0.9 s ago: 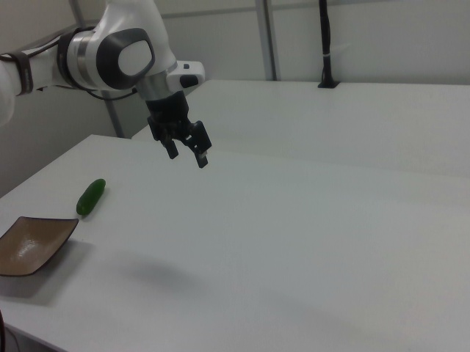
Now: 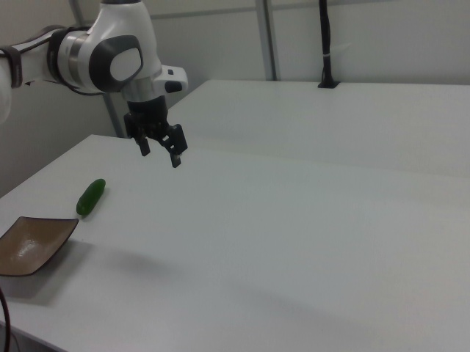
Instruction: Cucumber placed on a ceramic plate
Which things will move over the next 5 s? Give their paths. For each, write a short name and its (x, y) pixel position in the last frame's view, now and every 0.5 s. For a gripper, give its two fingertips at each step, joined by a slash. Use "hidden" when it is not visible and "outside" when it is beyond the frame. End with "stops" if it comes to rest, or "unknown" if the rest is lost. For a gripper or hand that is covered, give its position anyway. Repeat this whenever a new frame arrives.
green cucumber: (91, 197) (91, 197) (91, 197) (91, 194) (91, 182) (90, 171) (63, 188) (47, 207) (38, 229) (32, 244) (35, 244)
gripper: (177, 165)/(149, 155) (146, 155)/(118, 148) (114, 162)/(88, 157) (104, 192)/(79, 191) (94, 203)/(80, 203) (94, 177)/(82, 177) (66, 182)/(52, 183) (45, 217)/(30, 220) (49, 216)/(19, 222) (78, 197)/(51, 199) (166, 164)/(139, 161)

